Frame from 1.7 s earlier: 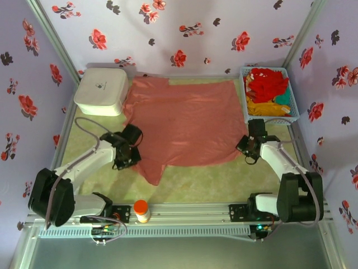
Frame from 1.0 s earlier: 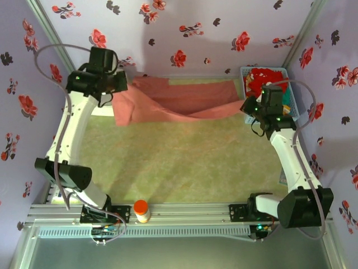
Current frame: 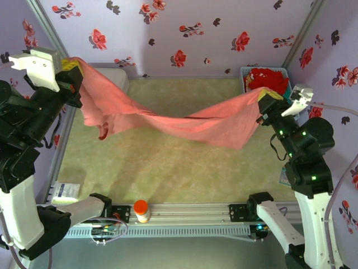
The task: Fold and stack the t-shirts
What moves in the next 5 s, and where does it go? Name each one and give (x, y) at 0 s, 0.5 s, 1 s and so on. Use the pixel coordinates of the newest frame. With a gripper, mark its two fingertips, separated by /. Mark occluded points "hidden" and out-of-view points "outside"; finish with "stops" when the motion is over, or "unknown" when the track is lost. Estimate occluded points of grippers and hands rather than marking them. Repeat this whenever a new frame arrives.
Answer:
salmon pink t-shirt: (171, 114) (175, 139) (179, 153) (180, 150) stops
robot's left gripper: (77, 60)/(77, 60) (91, 49)/(91, 49) (121, 78)/(121, 78) (127, 82)/(127, 82) (125, 106)/(125, 106) (123, 120)/(123, 120) (123, 131)/(123, 130) (119, 144)/(125, 141) (115, 120)/(121, 118) (119, 115)/(126, 112) (123, 112)/(128, 110)
robot's right gripper: (264, 90)/(264, 90) (262, 81)/(262, 81) (239, 101)/(239, 101) (237, 98)/(237, 98) (239, 115)/(239, 115) (239, 121)/(239, 121) (241, 127)/(241, 127) (240, 128)/(243, 130) (232, 119)/(242, 124) (227, 117)/(237, 122) (228, 117)/(237, 121)

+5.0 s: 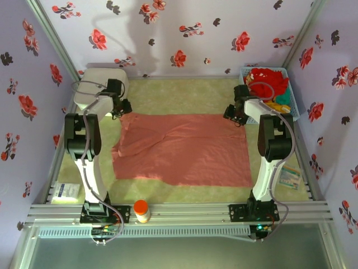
robot's left gripper: (123, 112)/(128, 110) (123, 112)/(123, 112) (111, 109)/(111, 109) (104, 113)/(112, 112) (128, 138)/(139, 139) (140, 147)/(147, 149) (142, 141)/(142, 141) (137, 127)/(137, 127) (132, 125)/(137, 127) (142, 132)/(146, 133) (143, 134)/(148, 135)
robot's right gripper: (228, 117)/(237, 121) (231, 120)/(237, 123) (234, 122)/(240, 124) (229, 118)/(239, 121) (227, 126)/(241, 130) (227, 130)/(241, 135) stops

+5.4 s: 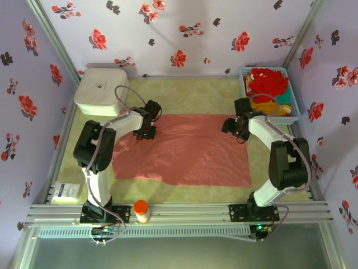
robot's left gripper: (144, 135)/(146, 135) (146, 144)/(146, 144) (150, 147)/(155, 149) (130, 147)/(138, 147) (123, 148)/(131, 147) (125, 151)/(132, 150) (127, 150)/(128, 150) (119, 148)/(121, 148) (111, 152)/(117, 152) (127, 141)/(138, 141) (132, 135)/(141, 135)
robot's right gripper: (226, 130)/(239, 135) (226, 133)/(239, 138) (226, 134)/(239, 139) (226, 134)/(239, 139) (227, 135)/(239, 139) (227, 135)/(240, 139) (227, 135)/(239, 139) (227, 135)/(239, 140) (227, 135)/(240, 139) (220, 136)/(233, 140) (217, 130)/(230, 134)

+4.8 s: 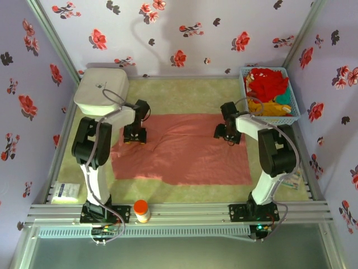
salmon pink t-shirt: (182, 149) (182, 133) (182, 129) (182, 129) (182, 129) (182, 129) (182, 129) (182, 124) (181, 119) stops
robot's left gripper: (130, 142)/(140, 143) (133, 124)/(142, 124) (130, 126)/(140, 126) (118, 148)/(130, 146) (113, 160)/(124, 156) (115, 157)/(126, 153) (121, 151)/(125, 150) (123, 138)/(123, 138) (129, 110)/(129, 110) (124, 122)/(130, 121) (124, 135)/(131, 133)
robot's right gripper: (219, 137)/(232, 140) (215, 120)/(228, 123) (218, 122)/(231, 125) (227, 137)/(242, 142) (236, 152)/(247, 159) (236, 158)/(244, 163) (239, 157)/(239, 157) (239, 139)/(239, 139) (240, 132)/(240, 132) stops

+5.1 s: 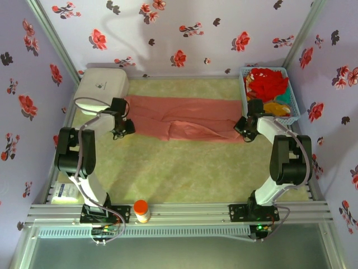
salmon pink t-shirt: (181, 118) (181, 118) (179, 120) (178, 123) stops
robot's left gripper: (125, 132)/(131, 131) (128, 131)/(129, 131) (125, 128)/(125, 128) (123, 133)/(123, 133) (121, 140)/(128, 138) (120, 151)/(127, 149) (123, 154)/(129, 152) (126, 151)/(126, 151) (126, 151)/(126, 151) (126, 150)/(126, 150) (125, 146)/(125, 146)

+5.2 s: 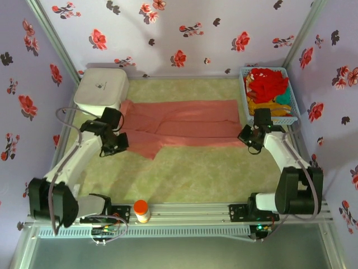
robot's left gripper: (123, 149)/(123, 149) (118, 164)/(118, 164) (119, 152)/(119, 152) (118, 126)/(118, 126) (121, 116)/(121, 116) (122, 113)/(122, 113) (122, 112)/(124, 112) (122, 121)/(130, 118) (135, 135)/(142, 132) (138, 133)/(143, 130) (141, 119)/(141, 119)
robot's right gripper: (243, 139)/(243, 139) (246, 153)/(246, 153) (245, 148)/(245, 148) (240, 132)/(240, 132) (238, 124)/(238, 124) (234, 121)/(241, 126) (233, 118)/(245, 125) (232, 122)/(243, 129) stops

